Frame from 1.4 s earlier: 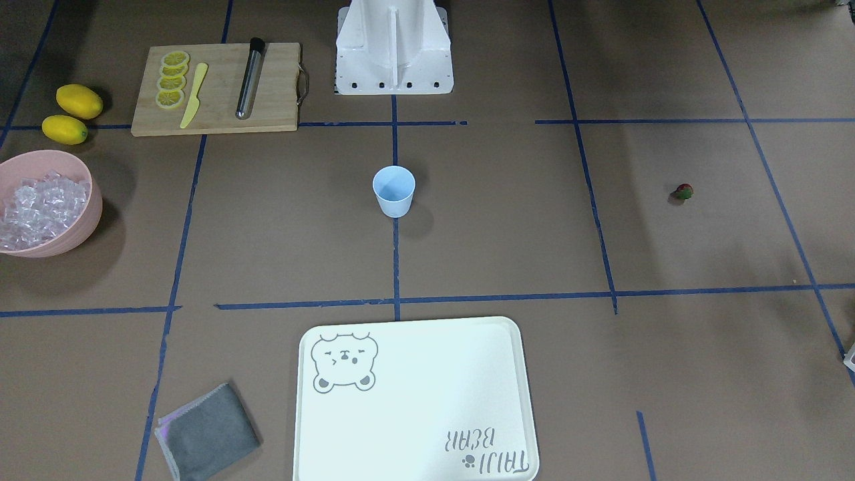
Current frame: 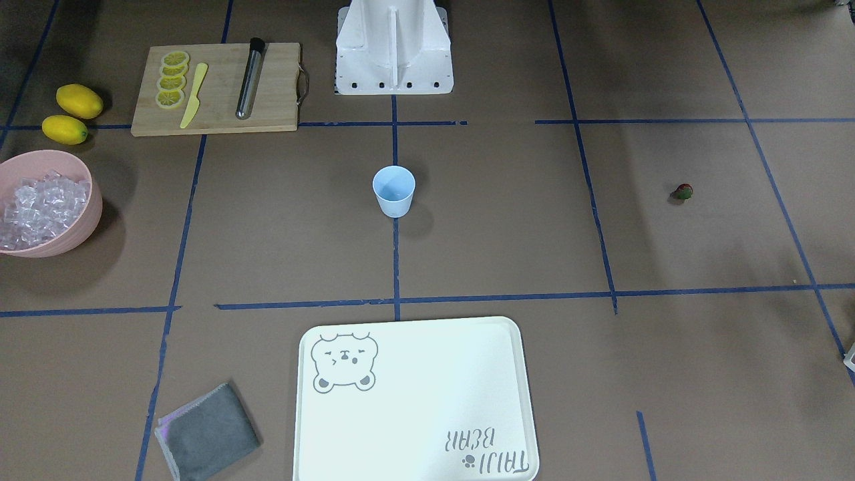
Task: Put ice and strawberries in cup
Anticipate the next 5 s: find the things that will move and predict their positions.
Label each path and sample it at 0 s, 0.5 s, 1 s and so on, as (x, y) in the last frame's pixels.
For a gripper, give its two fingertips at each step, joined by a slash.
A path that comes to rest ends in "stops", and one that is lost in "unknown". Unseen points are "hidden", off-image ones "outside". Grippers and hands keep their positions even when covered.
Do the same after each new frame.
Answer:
black robot gripper: outside outside outside (0, 216)/(19, 196) (0, 227)/(41, 205) (0, 232)/(45, 211) (0, 237)/(49, 216) outside outside outside outside

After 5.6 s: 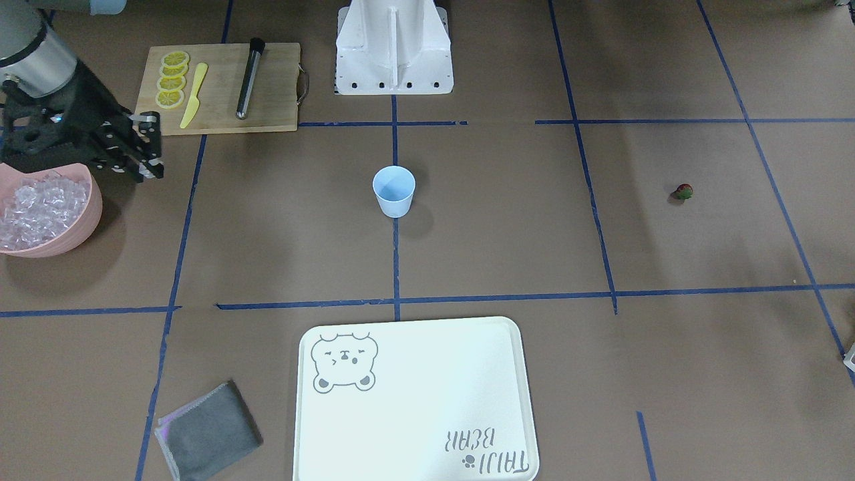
clear ice cube: (148, 170) (258, 154) (323, 158) (384, 164) (391, 170) (394, 175) hidden hidden hidden hidden hidden
black robot gripper: (140, 179)/(159, 175) (248, 162)/(268, 159) (315, 166)/(334, 164) (376, 172)/(393, 172) (383, 178)/(401, 178) (382, 182)/(407, 182) (363, 180)/(412, 179) (320, 183)/(375, 177) (264, 185)/(323, 175) (162, 184)/(216, 171) (59, 183)/(108, 166)

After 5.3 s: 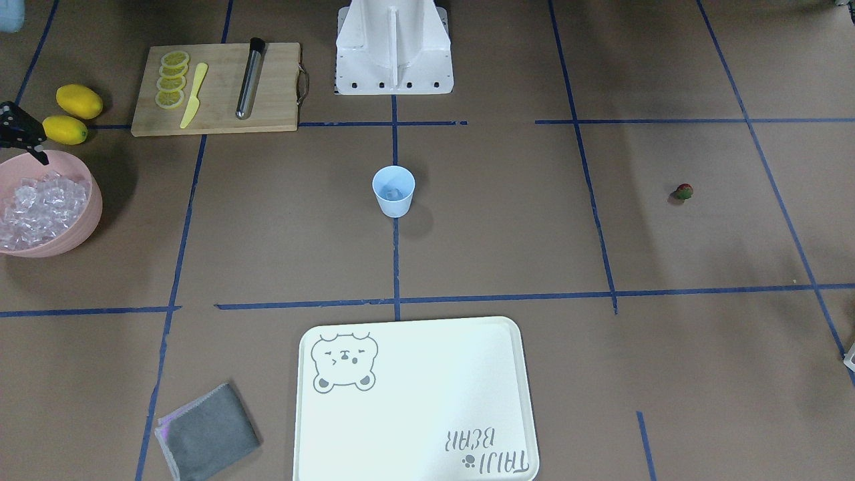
clear ice cube: (53, 195) (53, 195) (53, 195) (53, 195) (53, 195) (53, 195) (53, 195) (53, 195) (55, 193) (47, 175) (68, 160)
black robot gripper: (0, 182)/(47, 163) (2, 191)/(55, 171) (4, 201)/(63, 179) (12, 205)/(72, 183) (24, 205)/(81, 182) (32, 204)/(78, 186) (39, 203)/(71, 190) (46, 202)/(66, 195) (48, 201)/(67, 193) (39, 183)/(60, 176) (59, 167)/(81, 162)

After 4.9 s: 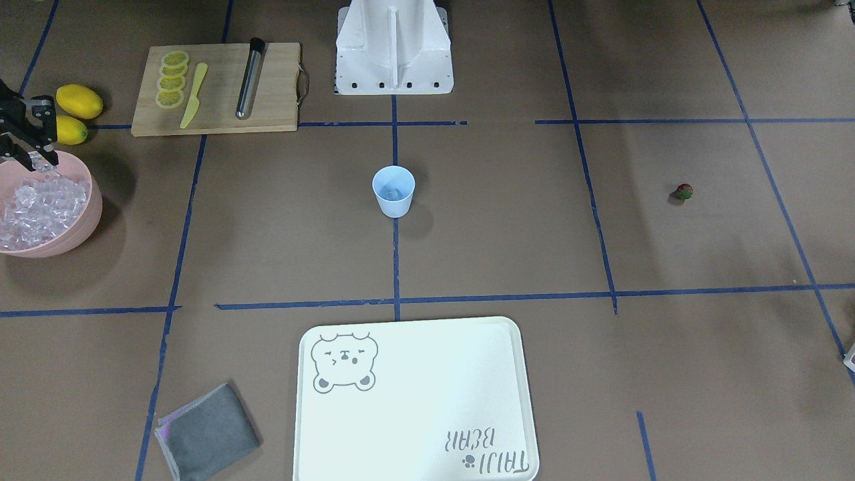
clear ice cube: (41, 162) (144, 155) (247, 149) (349, 142) (374, 160) (389, 175) hidden hidden hidden hidden hidden
black robot gripper: (32, 168)/(55, 163) (135, 162)/(157, 157) (238, 155)/(258, 152) (341, 149)/(360, 146) (366, 167)/(384, 165) (381, 182)/(398, 180) (362, 184)/(395, 180) (343, 186)/(392, 180) (286, 188)/(345, 177) (189, 188)/(251, 171) (100, 184)/(151, 165)

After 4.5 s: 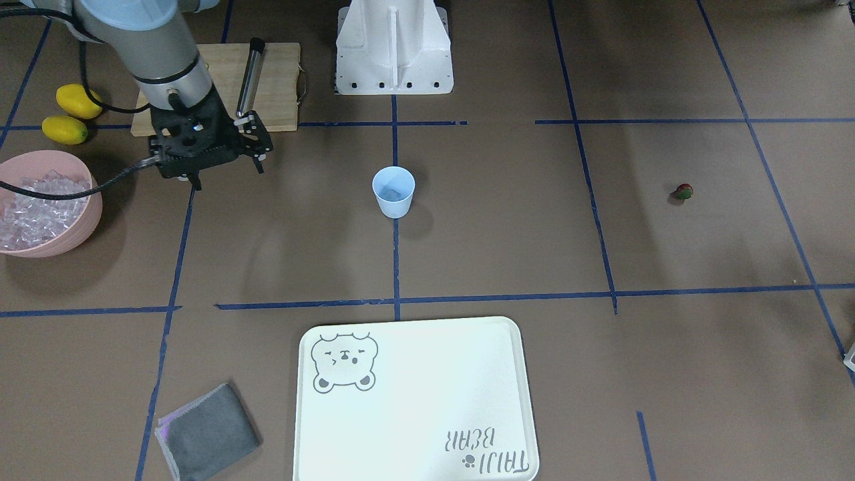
clear ice cube: (27, 196) (27, 196) (27, 196) (27, 196) (27, 196) (27, 196) (27, 197) (27, 198) (28, 198) (26, 192) (19, 174)
black robot gripper: (198, 188)/(261, 171) (109, 184)/(161, 166) (20, 180)/(61, 160) (0, 190)/(41, 169) (0, 204)/(43, 182) (0, 210)/(48, 189) (1, 211)/(53, 190) (9, 209)/(48, 193) (17, 207)/(43, 196) (19, 199)/(38, 191) (11, 180)/(32, 175)

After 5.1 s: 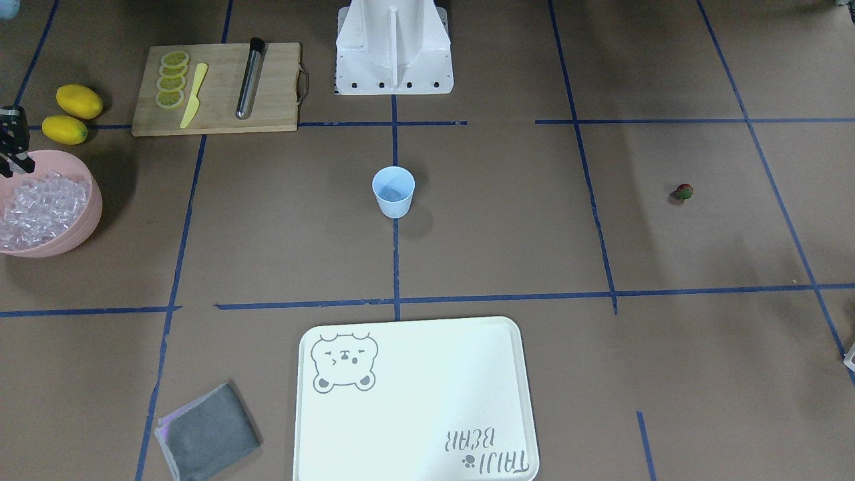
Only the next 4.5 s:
clear ice cube: (17, 168) (127, 171) (230, 170) (322, 163) (368, 165) (391, 171) hidden hidden hidden hidden
black robot gripper: (9, 175)/(31, 170) (120, 179)/(139, 174) (224, 179)/(242, 176) (314, 171)/(332, 169) (360, 173)/(377, 172) (383, 179)/(399, 179) (355, 178)/(401, 178) (269, 189)/(326, 186) (182, 199)/(252, 195) (63, 209)/(106, 197)

